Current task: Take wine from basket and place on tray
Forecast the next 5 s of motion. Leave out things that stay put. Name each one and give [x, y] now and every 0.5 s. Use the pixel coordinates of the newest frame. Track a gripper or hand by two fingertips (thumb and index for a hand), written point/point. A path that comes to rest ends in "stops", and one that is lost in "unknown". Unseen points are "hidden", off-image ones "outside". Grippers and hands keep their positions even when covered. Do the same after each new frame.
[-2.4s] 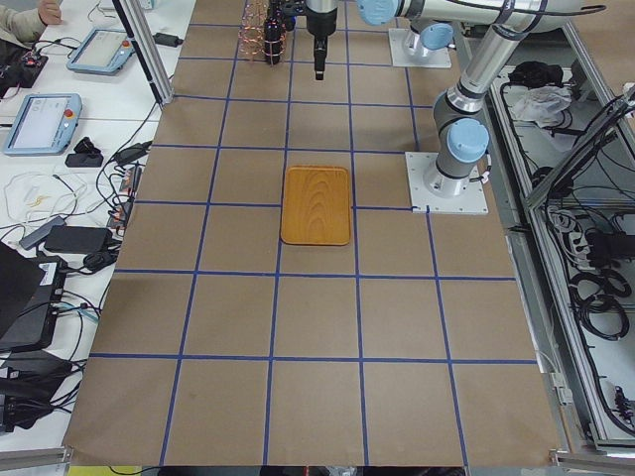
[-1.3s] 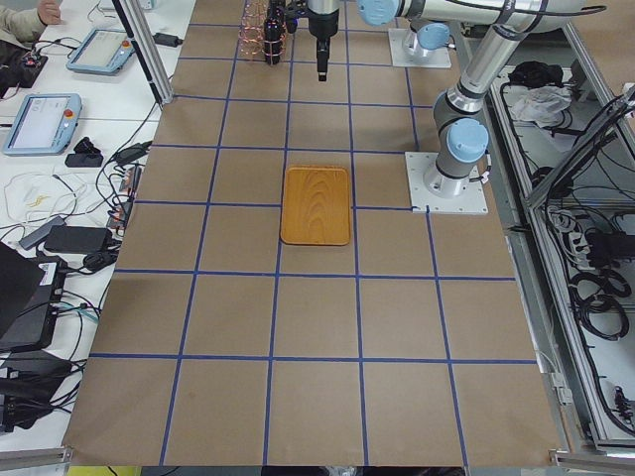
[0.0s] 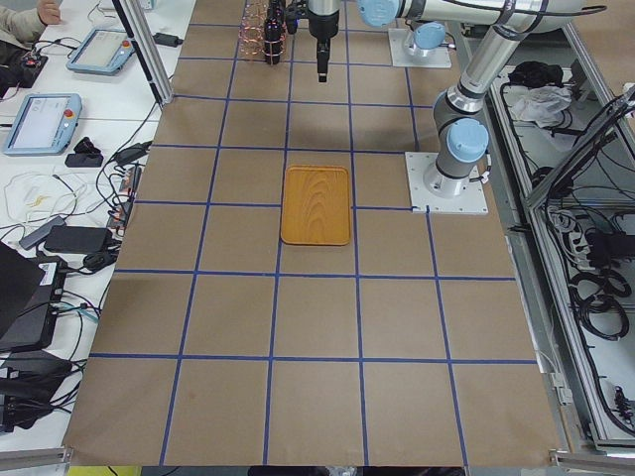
dark wine bottle: [275, 27] [275, 27] [275, 20] [276, 12] [277, 5] [292, 36] [311, 78] [313, 97] [311, 111] [310, 117] [309, 117]
robot's left gripper: [323, 82]/[324, 63] [324, 82]/[325, 62] [323, 83]/[324, 63] [323, 83]/[324, 64] [321, 86]/[321, 66] [317, 97]/[318, 76] [315, 110]/[318, 88] [316, 115]/[318, 92] [318, 116]/[320, 93] [317, 117]/[319, 95] [316, 105]/[319, 84]
robot's right gripper: outside [278, 0]/outside outside outside outside [319, 10]/[320, 5] [320, 53]/[323, 48] [318, 78]/[321, 72] [317, 91]/[321, 86] [307, 81]/[316, 69] [293, 24]/[300, 14]

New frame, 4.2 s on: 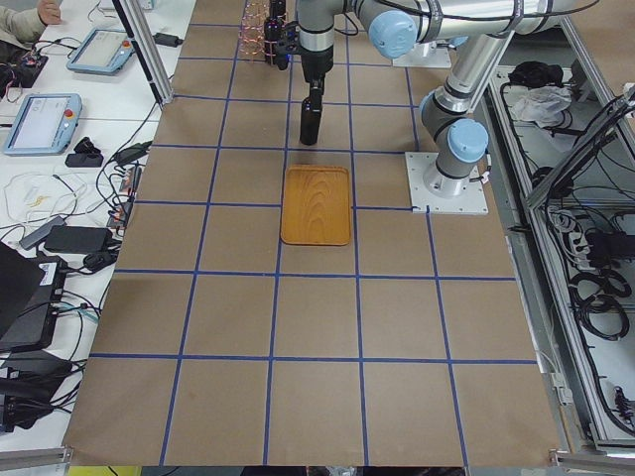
person's hand: [53, 6]/[58, 10] [52, 6]/[57, 10] [52, 6]/[57, 10] [52, 6]/[57, 10] [51, 6]/[57, 10] [51, 7]/[57, 11] [46, 12]/[53, 15] [41, 17]/[49, 18] [39, 20]/[47, 21] outside outside
robot's left gripper: [317, 117]/[320, 94] [316, 115]/[318, 93] [317, 94]/[321, 73] [320, 79]/[325, 60] [316, 88]/[321, 70] [311, 97]/[316, 80] [311, 102]/[316, 86] [313, 101]/[317, 90] [314, 98]/[315, 94] [314, 96]/[314, 95] [311, 101]/[316, 86]
robot's right gripper: [315, 92]/[321, 85] [294, 55]/[304, 44] [299, 5]/outside outside outside outside stops

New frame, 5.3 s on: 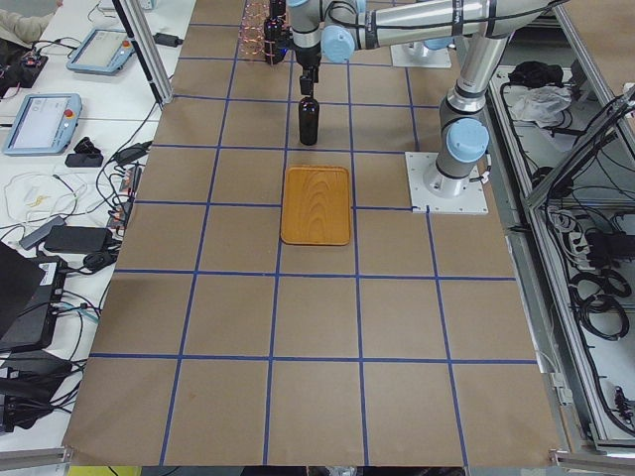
dark wine bottle: [309, 117] [309, 117] [309, 117] [307, 116] [304, 114] [302, 136] [301, 157] [311, 170] [318, 179] stops
robot's left gripper: [310, 101]/[316, 83] [311, 101]/[315, 88] [311, 101]/[315, 90] [312, 100]/[314, 93] [309, 96]/[311, 90] [303, 112]/[305, 105] [305, 140]/[307, 133] [317, 156]/[320, 149] [321, 161]/[323, 153] [321, 162]/[324, 151] [328, 146]/[330, 125]

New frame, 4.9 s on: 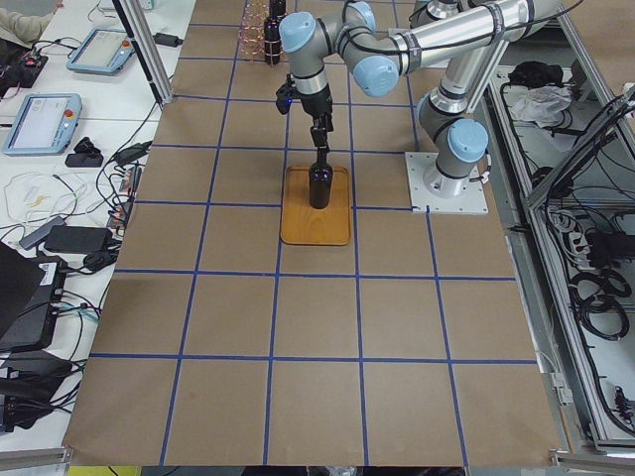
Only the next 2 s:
robot's left gripper: [327, 150]/[330, 130] [328, 124]/[329, 104] [322, 92]/[323, 73] [321, 78]/[321, 58] [322, 78]/[322, 58]

